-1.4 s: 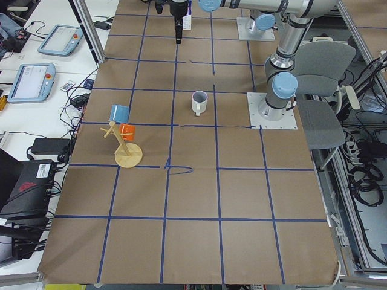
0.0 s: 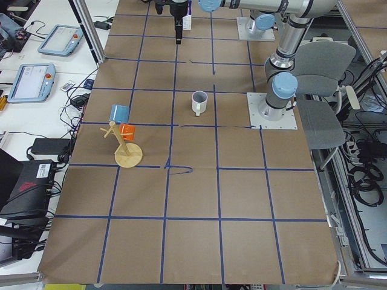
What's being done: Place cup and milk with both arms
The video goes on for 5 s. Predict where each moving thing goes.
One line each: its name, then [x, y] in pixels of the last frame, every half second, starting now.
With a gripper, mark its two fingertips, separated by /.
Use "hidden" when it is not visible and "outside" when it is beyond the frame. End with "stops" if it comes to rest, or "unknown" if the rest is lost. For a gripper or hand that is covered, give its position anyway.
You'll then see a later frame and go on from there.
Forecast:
white mug: [200, 103] [200, 103] [200, 103] [200, 103] [200, 103] [200, 103] [200, 103] [198, 101] [187, 91] [189, 69] [192, 53]
left gripper: [178, 44]/[178, 40] [180, 44]/[180, 40] [181, 45]/[181, 40] [185, 58]/[185, 53] [190, 77]/[190, 72] [196, 95]/[195, 90] [197, 98]/[196, 94] [197, 97]/[194, 93] [187, 85]/[184, 83] [189, 63]/[186, 62] [192, 48]/[189, 47]

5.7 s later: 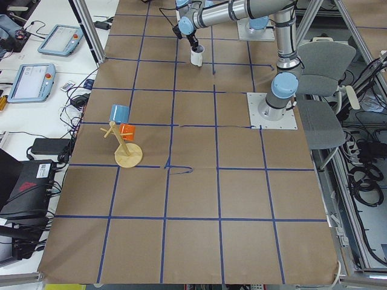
blue and white milk carton: hidden hidden [187, 27] [188, 30] [190, 34] [191, 38] stops
left gripper: [197, 50]/[193, 50] [189, 45]/[187, 44] [181, 41]/[180, 37] [178, 41]/[178, 37] [178, 43]/[179, 39] stops
right gripper: outside outside [187, 18]/[187, 13] [188, 20]/[188, 16] [190, 24]/[190, 19] [192, 27]/[191, 22] [190, 25]/[190, 20] [190, 24]/[189, 19] outside outside outside

